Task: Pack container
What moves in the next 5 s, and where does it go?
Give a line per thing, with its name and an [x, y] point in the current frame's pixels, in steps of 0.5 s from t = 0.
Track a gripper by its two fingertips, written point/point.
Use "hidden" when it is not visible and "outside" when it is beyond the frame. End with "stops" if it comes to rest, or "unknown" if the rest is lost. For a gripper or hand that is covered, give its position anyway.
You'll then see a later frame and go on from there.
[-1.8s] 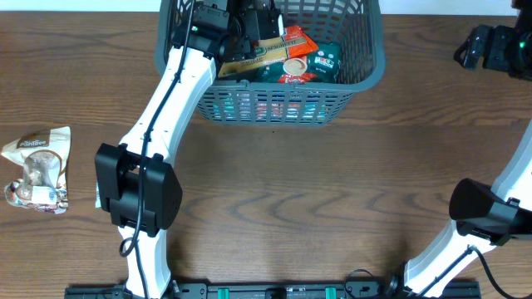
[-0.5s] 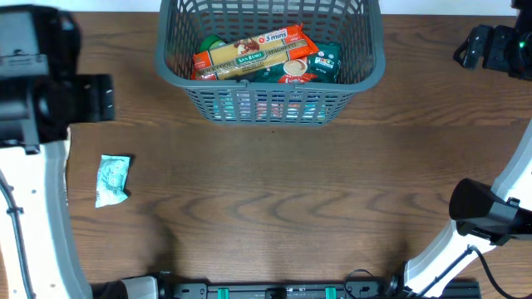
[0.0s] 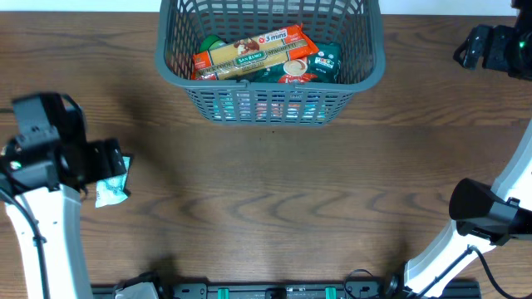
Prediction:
small teal packet: [112, 180] [112, 180] [112, 180] [112, 180] [113, 169] [121, 132] [165, 24] [236, 17] [235, 34] [231, 36] [227, 36]
robot's left gripper: [64, 173]/[115, 163] [91, 177]/[135, 171] [90, 180]/[131, 172] [96, 184]/[134, 176] [116, 180]/[129, 177] [109, 129]/[112, 129] outside/[174, 0] [227, 13]/[228, 16] [225, 19]/[230, 29] [214, 8]/[236, 43] outside/[182, 16]

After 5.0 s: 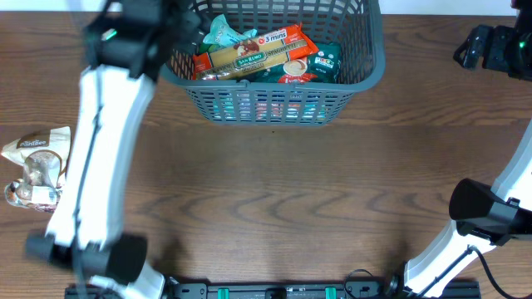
beige and brown snack pouch: [38, 170] [38, 170] [38, 170] [38, 170] [38, 170] [40, 170] [45, 169] [50, 169] [73, 133] [162, 47] [263, 22]
robot's left gripper: outside/[182, 16] outside outside/[25, 122] [6, 157]/[51, 147] [18, 169]/[59, 157] [34, 179]/[73, 168] [42, 178]/[68, 169] [54, 172]/[62, 169] [65, 125]/[73, 123] [150, 0]/[160, 6] outside

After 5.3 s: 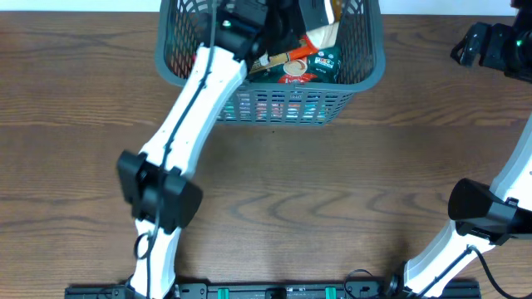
beige and brown snack pouch: [301, 33] [306, 40] [300, 55] stops
robot's left gripper: [294, 14]/[296, 22] [290, 11]/[300, 51] [282, 10]/[294, 53] outside [23, 53]/[82, 46] [66, 100]/[123, 96] [112, 146]/[161, 153] [108, 154]/[159, 160] [116, 159]/[165, 166] stops
robot's right gripper: [461, 54]/[511, 68] [461, 54]/[511, 68] [461, 54]/[511, 68] [465, 5]/[517, 16] [432, 24]/[485, 32] [436, 50]/[490, 61] [432, 67]/[490, 78] [387, 137]/[433, 145] [384, 166]/[429, 174] [384, 166]/[429, 174] [393, 169]/[441, 178]

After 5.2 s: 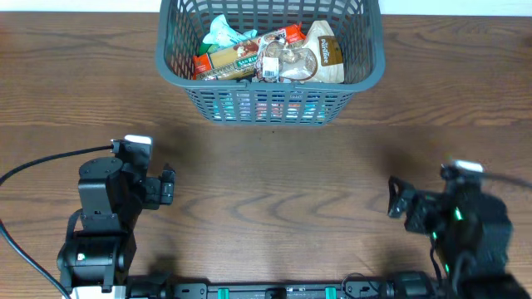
robot's left gripper: [116, 159]/[165, 166] [116, 159]/[165, 166] [116, 159]/[165, 166] [116, 159]/[165, 166] [116, 159]/[165, 166] [116, 159]/[165, 166] [116, 159]/[165, 166] [132, 181]/[179, 191] [130, 155]/[179, 162] [134, 166]/[180, 170] [135, 167]/[181, 170]
robot's right gripper: [398, 179]/[447, 188] [394, 173]/[441, 179] [390, 152]/[433, 159] [387, 162]/[430, 169] stops

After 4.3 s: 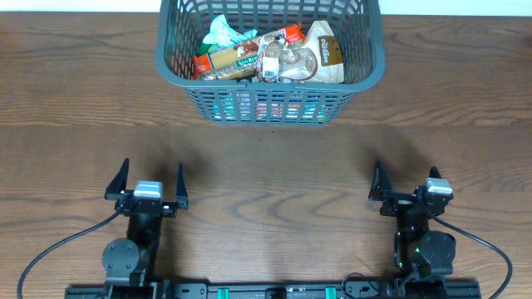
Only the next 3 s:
robot's left gripper: [129, 160]/[178, 164] [134, 167]/[180, 170] [140, 167]/[185, 170] stops

